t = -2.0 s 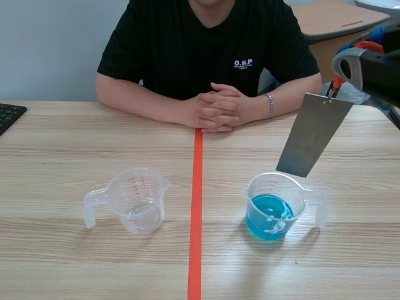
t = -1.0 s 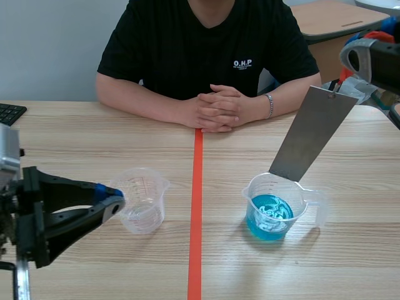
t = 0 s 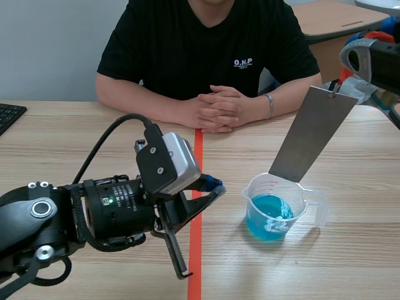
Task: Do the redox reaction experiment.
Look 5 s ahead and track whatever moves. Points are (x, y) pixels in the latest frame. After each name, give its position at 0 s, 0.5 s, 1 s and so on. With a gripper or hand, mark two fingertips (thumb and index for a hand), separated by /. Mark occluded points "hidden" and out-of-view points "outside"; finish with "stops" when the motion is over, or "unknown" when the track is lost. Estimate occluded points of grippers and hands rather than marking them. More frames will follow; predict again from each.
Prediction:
metal plate with red clip: (312, 130) (312, 130) (312, 130) (312, 130) (312, 130) (312, 130) (312, 130) (313, 129) (313, 121) (293, 113) (251, 102)
hand on the right: (210, 87)/(199, 96) (210, 87)/(198, 96) (210, 87)/(198, 96) (210, 87)/(198, 96) (210, 86)/(198, 96) (211, 87)/(198, 96) (216, 93)/(199, 96) stops
robot's left gripper: (219, 184)/(219, 184) (236, 170)/(236, 170) (253, 167)/(253, 167) (257, 166)/(257, 166) (257, 166)/(257, 166) (257, 166)/(257, 166) (218, 189)/(218, 189) (117, 204)/(117, 204) outside outside outside
robot's right gripper: (349, 57)/(350, 55) (349, 57)/(350, 55) (349, 57)/(350, 55) (349, 57)/(350, 55) (349, 57)/(350, 55) (349, 57)/(350, 55) (349, 57)/(350, 55) (349, 57)/(350, 55) (349, 45)/(351, 43) (326, 37)/(327, 35) (271, 19)/(272, 16)

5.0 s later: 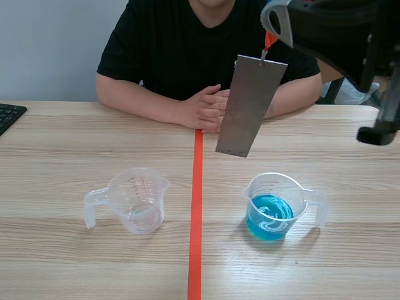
metal plate with red clip: (251, 102) (202, 97) (175, 109) (149, 122) (123, 134) (128, 145) (134, 156) (135, 168) (130, 183) (130, 194) (130, 203)
robot's right gripper: (271, 19)/(272, 16) (209, 14)/(210, 11) (143, 33)/(144, 30) (110, 64)/(111, 62) (104, 70)/(105, 68) (120, 90)/(121, 89) (126, 107)/(127, 105) (126, 124)/(127, 123) (106, 147)/(126, 116) (35, 165)/(83, 113) (136, 119)/(177, 74)

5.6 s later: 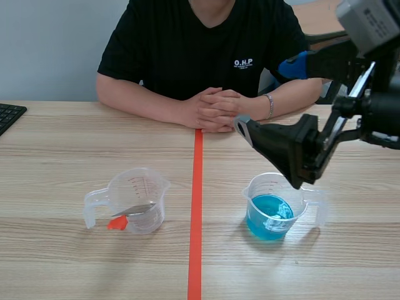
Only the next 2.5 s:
hand on the left: (221, 89)/(240, 96) (223, 96)/(244, 99) (224, 98)/(245, 100) (224, 97)/(246, 100) (223, 95)/(244, 98) (222, 93)/(242, 95)
robot's left gripper: outside outside outside outside (18, 140)/(69, 192) (58, 133)/(106, 180)
robot's right gripper: (243, 124)/(284, 75) (272, 158)/(317, 99) (288, 156)/(340, 98) (288, 157)/(340, 99) (288, 160)/(340, 102) (289, 162)/(340, 104)

